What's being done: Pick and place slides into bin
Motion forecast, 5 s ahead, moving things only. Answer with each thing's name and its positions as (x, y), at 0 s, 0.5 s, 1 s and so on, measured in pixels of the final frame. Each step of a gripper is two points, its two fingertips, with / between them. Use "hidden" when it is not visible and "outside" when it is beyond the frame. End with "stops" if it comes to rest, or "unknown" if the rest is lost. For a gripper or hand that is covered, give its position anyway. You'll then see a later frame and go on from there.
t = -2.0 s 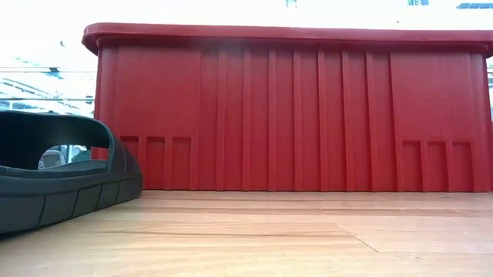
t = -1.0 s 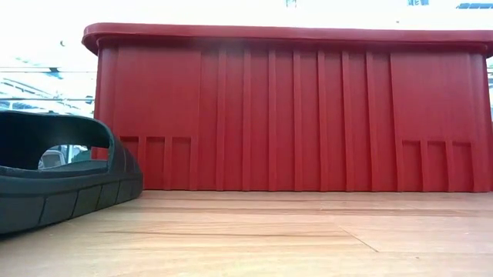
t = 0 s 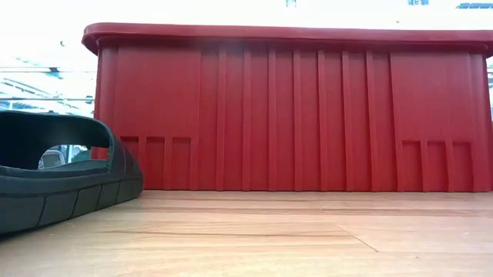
pink slide sandal: hidden hidden hidden hidden hidden hidden hidden (249, 3) (275, 8) (309, 25) (320, 37)
right gripper: outside outside outside outside outside outside outside outside outside (310, 27)/(316, 26) (317, 62)/(325, 62)

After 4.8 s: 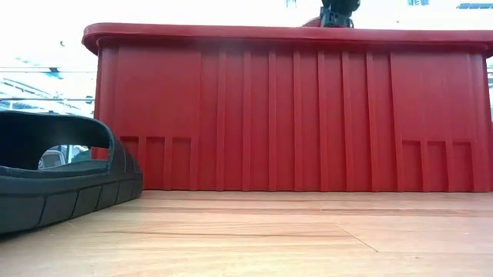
right gripper: (319, 45)/(327, 45) (314, 88)/(322, 88) (318, 108)/(325, 108) (319, 121)/(328, 121) (316, 124)/(332, 124) (317, 124)/(343, 124) (334, 112)/(360, 112) (352, 82)/(378, 82) (340, 40)/(365, 42) (352, 3)/(359, 1) outside

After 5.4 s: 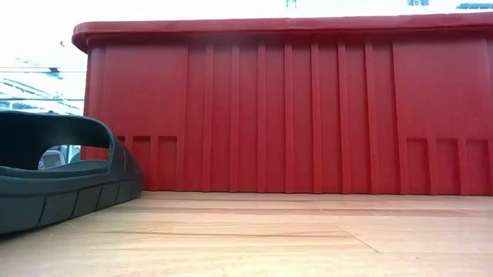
black slide sandal: (60, 171) (60, 171) (60, 171) (60, 171) (60, 171) (60, 171) (60, 171) (60, 170) (60, 168) (59, 155) (74, 108)
left gripper: outside outside outside outside outside outside outside (26, 97)/(77, 94) (47, 135)/(76, 135) (64, 141)/(80, 144) (86, 72)/(101, 76)

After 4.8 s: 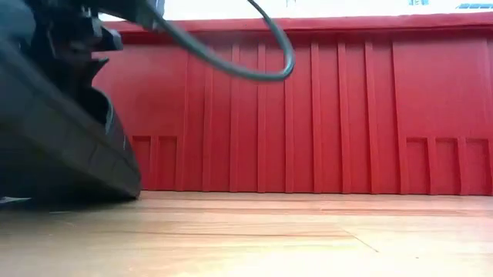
black slide sandal: (58, 138) (99, 63) (204, 5) hidden hidden (227, 3) (241, 8) (248, 12) hidden hidden hidden
left gripper: (71, 115)/(86, 120) (108, 8)/(123, 11) outside outside outside outside outside outside (257, 50)/(265, 50) (260, 75)/(267, 75) (263, 105)/(271, 105)

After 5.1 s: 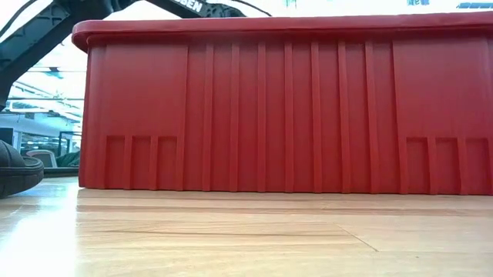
left gripper: (263, 112)/(271, 112) (248, 125)/(255, 125) (232, 135)/(240, 135) (225, 138)/(237, 138) (223, 137)/(242, 137) (224, 133)/(248, 133) (240, 115)/(266, 115) (247, 76)/(273, 76) (244, 34)/(267, 33) (249, 12)/(258, 9) outside

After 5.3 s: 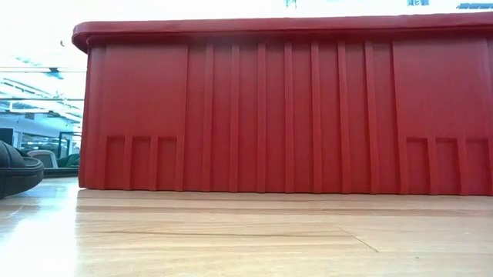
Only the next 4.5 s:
black slide sandal: (15, 171) (15, 171) (15, 171) (15, 171) (15, 171) (17, 171) (14, 171) (10, 151) (5, 87) hidden

